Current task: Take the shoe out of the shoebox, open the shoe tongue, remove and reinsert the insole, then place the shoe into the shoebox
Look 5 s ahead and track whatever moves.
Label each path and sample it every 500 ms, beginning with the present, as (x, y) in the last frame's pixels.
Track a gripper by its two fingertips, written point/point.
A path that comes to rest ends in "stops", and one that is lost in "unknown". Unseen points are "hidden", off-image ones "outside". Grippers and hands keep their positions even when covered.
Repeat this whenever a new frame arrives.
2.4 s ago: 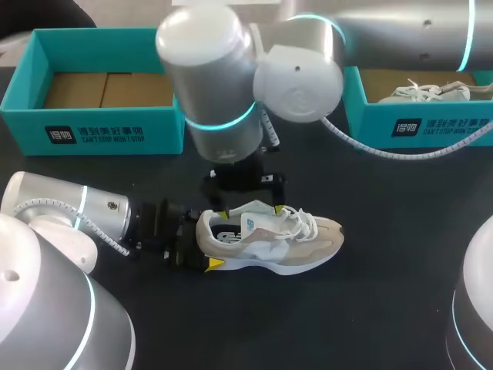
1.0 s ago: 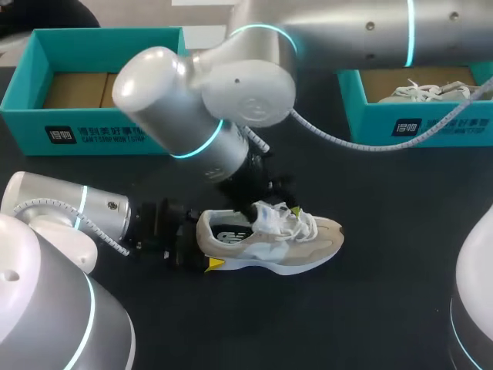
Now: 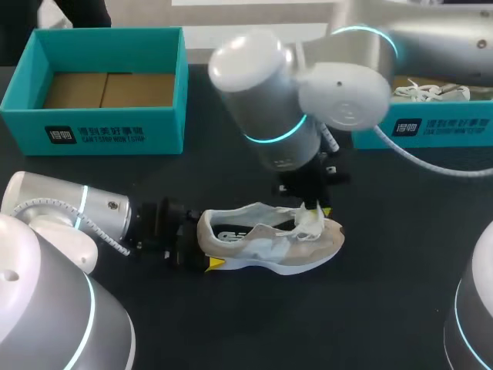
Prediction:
robot's right gripper: (322, 215)/(324, 215) (322, 236)/(339, 236) (301, 210)/(344, 210) (260, 175)/(307, 179) (244, 191)/(282, 178) (268, 197)/(272, 194) (256, 200)/(256, 200) (246, 223)/(246, 223) (251, 216)/(251, 216) (248, 218)/(248, 218) (249, 228)/(249, 228)

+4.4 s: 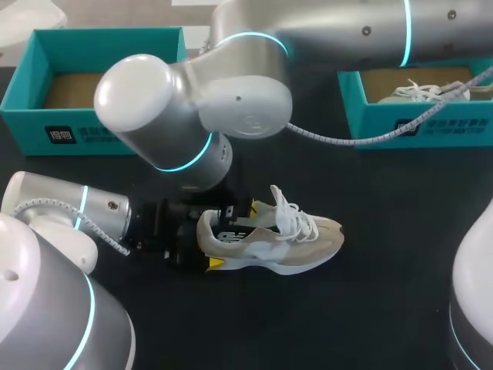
black insole with white logo: (268, 237) (268, 237) (268, 237) (268, 237) (268, 237) (268, 237) (267, 227) (246, 220) stops
robot's right gripper: (252, 216)/(252, 216) (246, 227)/(246, 227) (253, 228)/(253, 228) (256, 239)/(256, 227) (251, 243)/(251, 230) (254, 242)/(254, 242) (263, 214)/(263, 214) (234, 202)/(234, 201) (232, 211)/(238, 186) (233, 215)/(242, 183) (226, 210)/(232, 188)

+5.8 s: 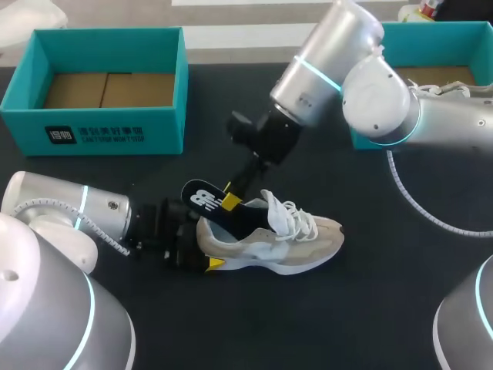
black insole with white logo: (246, 220) (246, 220) (240, 205) (235, 170) (240, 142) (237, 132) (222, 106) (223, 106) (238, 89) (249, 101) (259, 114)
robot's right gripper: (225, 211)/(226, 203) (220, 217)/(220, 211) (216, 203)/(216, 203) (206, 152)/(206, 152) (215, 123)/(216, 122) (211, 112)/(212, 111) (205, 81)/(205, 80) (208, 83)/(209, 83) (225, 57)/(225, 57) (252, 35)/(252, 36) (249, 59)/(249, 59)

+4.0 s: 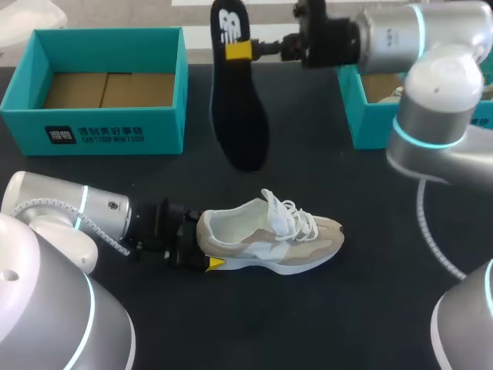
black insole with white logo: (238, 89) (249, 101) (259, 114) (268, 121) (273, 127) (278, 139) (283, 153) stops
robot's left gripper: (222, 231)/(223, 264) (222, 231)/(223, 264) (222, 231)/(223, 264) (222, 231)/(223, 264) (222, 231)/(223, 264) (222, 231)/(223, 264) (222, 231)/(223, 264) (222, 231)/(223, 265) (218, 230)/(217, 264) (215, 227)/(214, 261) (212, 220)/(211, 255)
robot's right gripper: (225, 57)/(225, 57) (252, 35)/(252, 36) (249, 59)/(249, 59) (251, 79)/(251, 79) (255, 76)/(256, 76) (262, 95)/(262, 96) (268, 107)/(268, 107) stops

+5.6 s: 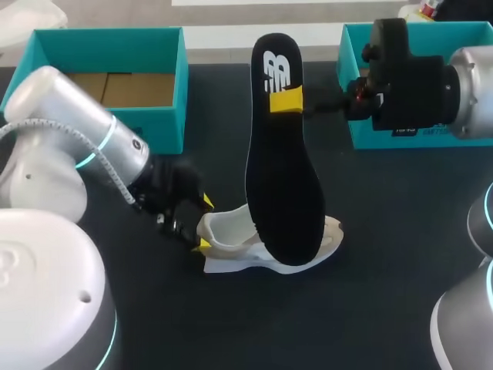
beige and white sneaker: (269, 240) (269, 240) (269, 240) (269, 240) (269, 240) (269, 240) (269, 240) (269, 234) (265, 226) (255, 218) (244, 210)
robot's left gripper: (209, 214)/(208, 248) (207, 201)/(207, 235) (211, 191)/(211, 226) (219, 203)/(219, 238) (223, 198)/(226, 234) (236, 191)/(240, 221) (252, 213)/(254, 228) (256, 229)/(256, 230) (258, 210)/(257, 211) (260, 207)/(259, 208) (247, 203)/(245, 203)

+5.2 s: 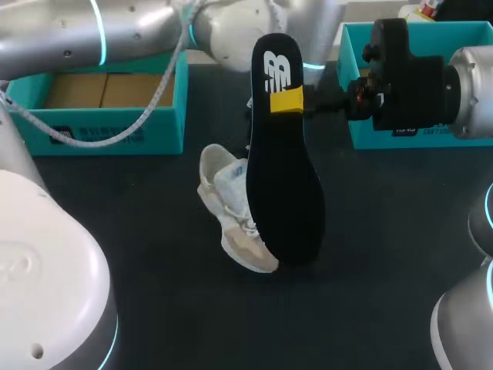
beige and white sneaker: (240, 207) (251, 214) (261, 226) (261, 239) stops
black insole with white logo: (283, 156) (283, 156) (283, 156) (283, 156) (283, 156) (283, 156) (283, 156) (283, 156) (285, 151) (308, 136) (334, 128)
robot's left gripper: (249, 198)/(247, 198) (263, 203)/(261, 202) (271, 213)/(270, 213) (270, 228)/(268, 228) (286, 228)/(265, 224) (304, 190)/(264, 189) (295, 157)/(250, 163) (274, 147)/(229, 160) (261, 148)/(220, 166) (256, 133)/(224, 160) (238, 111)/(220, 146)
robot's right gripper: (270, 108)/(270, 108) (270, 108)/(270, 108) (270, 108)/(270, 108) (270, 108)/(270, 108) (270, 108)/(270, 108) (270, 108)/(270, 108) (270, 108)/(270, 108) (270, 108)/(270, 108) (270, 108)/(270, 108) (301, 86)/(301, 87) (326, 77)/(325, 78)

